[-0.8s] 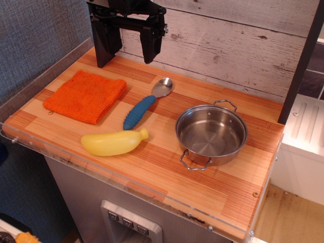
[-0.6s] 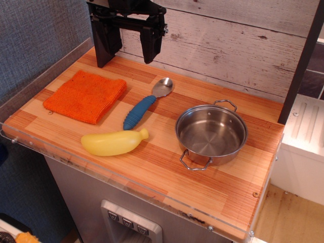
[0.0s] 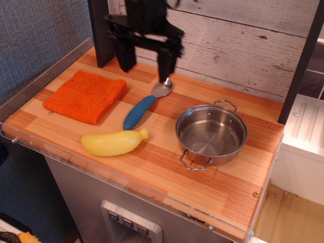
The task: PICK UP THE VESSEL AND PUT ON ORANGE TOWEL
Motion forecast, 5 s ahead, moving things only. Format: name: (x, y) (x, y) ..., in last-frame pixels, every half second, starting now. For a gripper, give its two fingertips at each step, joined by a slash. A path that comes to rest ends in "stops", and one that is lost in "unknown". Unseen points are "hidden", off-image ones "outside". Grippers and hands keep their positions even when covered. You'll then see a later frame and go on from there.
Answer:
steel pot with two handles: (211, 135) (211, 135) (211, 135) (221, 136) (226, 136) (222, 120) (168, 63) (95, 54) (71, 61) (79, 71) (82, 80)
black robot gripper: (126, 71)/(163, 83) (152, 113)/(189, 124) (154, 129)/(191, 141) (174, 135)/(200, 145) (186, 137)/(202, 144) (184, 121)/(191, 123) (133, 72)/(140, 75) (65, 63)/(71, 65) (44, 69)/(50, 71) (53, 78)/(59, 80) (54, 85)/(60, 87)

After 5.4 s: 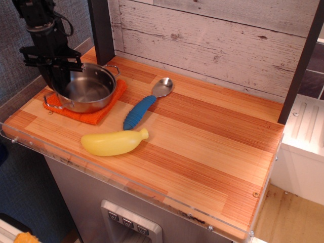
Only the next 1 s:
black robot gripper: (55, 90)/(61, 92) (50, 70)/(74, 74) (73, 54)/(107, 60)

